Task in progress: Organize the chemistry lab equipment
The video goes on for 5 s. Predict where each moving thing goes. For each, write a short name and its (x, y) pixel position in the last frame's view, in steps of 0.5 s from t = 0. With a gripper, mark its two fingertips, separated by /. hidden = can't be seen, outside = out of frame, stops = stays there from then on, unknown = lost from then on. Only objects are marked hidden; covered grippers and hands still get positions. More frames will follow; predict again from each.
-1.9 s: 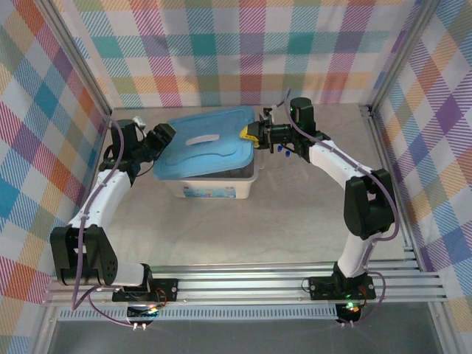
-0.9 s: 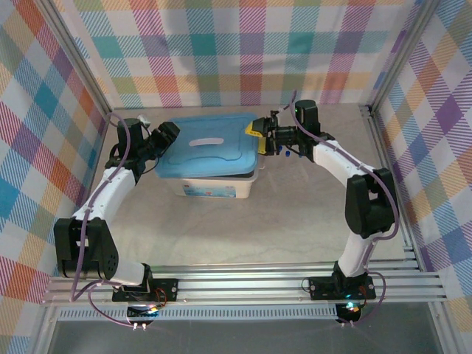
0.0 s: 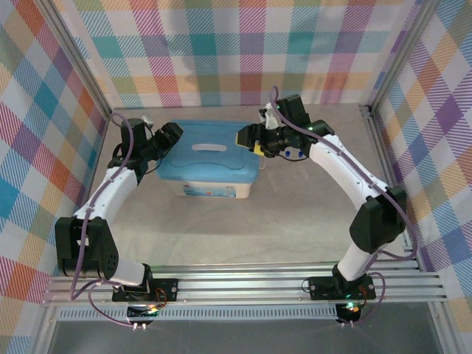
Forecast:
blue plastic lid: (209, 150) (209, 150) (209, 150) (209, 150) (209, 150) (209, 150) (209, 150) (206, 150) (207, 150) (210, 146) (212, 136)
white plastic storage bin: (210, 163) (210, 163) (210, 163) (210, 163) (210, 163) (210, 163) (210, 163) (208, 162) (209, 163) (211, 159) (214, 149)
robot's left gripper: (173, 141)/(182, 130) (171, 142)/(181, 132) (150, 136)/(162, 124) (147, 148)/(161, 134) (152, 151)/(165, 137) (153, 158)/(166, 145) (158, 155)/(167, 144) (157, 154)/(168, 146) (158, 155)/(171, 149) (162, 151)/(176, 146) (166, 137)/(180, 132)
robot's right gripper: (238, 142)/(251, 148) (238, 150)/(252, 156) (245, 152)/(262, 156) (248, 162)/(269, 167) (249, 158)/(269, 168) (245, 157)/(264, 167) (246, 155)/(260, 163) (247, 153)/(258, 158) (247, 153)/(258, 157) (249, 150)/(260, 153) (249, 135)/(261, 138)

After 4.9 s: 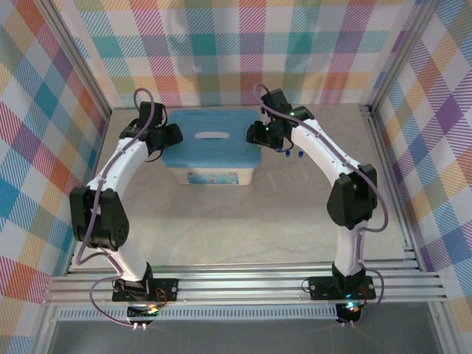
clear rack with blue-capped test tubes: (287, 171) (287, 171) (287, 171) (287, 171) (287, 171) (287, 171) (282, 176) stops
robot's left gripper: (164, 141)/(178, 136) (167, 133)/(185, 125) (155, 130)/(178, 118) (146, 152)/(170, 140) (149, 163)/(172, 151) (148, 166)/(171, 153) (147, 168)/(169, 155) (143, 173)/(166, 161) (133, 171)/(160, 162) (144, 180)/(168, 176) (153, 177)/(176, 175)
robot's right gripper: (248, 140)/(260, 143) (246, 128)/(262, 133) (249, 119)/(272, 124) (302, 134)/(325, 143) (303, 149)/(321, 162) (292, 147)/(306, 161) (284, 160)/(298, 175) (293, 157)/(310, 172) (317, 158)/(340, 167) (321, 169)/(347, 175) (311, 171)/(335, 171)

